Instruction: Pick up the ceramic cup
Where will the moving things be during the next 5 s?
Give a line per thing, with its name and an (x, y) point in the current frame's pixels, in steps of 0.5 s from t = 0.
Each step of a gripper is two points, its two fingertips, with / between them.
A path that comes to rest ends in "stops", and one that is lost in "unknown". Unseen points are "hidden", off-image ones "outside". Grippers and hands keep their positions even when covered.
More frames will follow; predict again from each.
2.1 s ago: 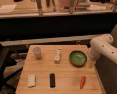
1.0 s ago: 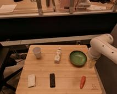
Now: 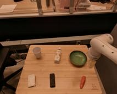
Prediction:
robot's right gripper: (90, 67)/(87, 54) (90, 67)/(87, 54) (87, 65)/(83, 52) (82, 63)/(77, 50) (75, 59)/(70, 47) (69, 57)/(63, 45) (63, 54)/(56, 43) (60, 52)/(52, 42) (57, 50)/(49, 41) (55, 49)/(47, 40) (54, 49)/(45, 40)

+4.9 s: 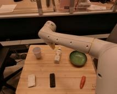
robot's right gripper: (54, 49)/(45, 40) (52, 48)/(43, 40) (50, 48)/(41, 41) (49, 49)/(39, 42) (47, 49)/(37, 43) (46, 50)/(36, 44) (46, 51)/(36, 45) (45, 51)/(35, 46) (45, 52)/(35, 47) (45, 52)/(35, 47) (45, 52)/(35, 47)

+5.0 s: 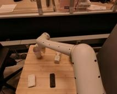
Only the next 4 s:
translucent plastic cup: (37, 52) (37, 52) (38, 53) (38, 54) (37, 53) (37, 50) (36, 49) (36, 48) (36, 47)
robot's right gripper: (45, 52)/(35, 47) (44, 53)/(35, 48) (45, 54)/(35, 49) (44, 54)/(35, 49) (42, 53)/(39, 51) (41, 51)/(40, 51) (41, 50)/(40, 50) (41, 49)/(40, 49) (41, 48)/(40, 48)

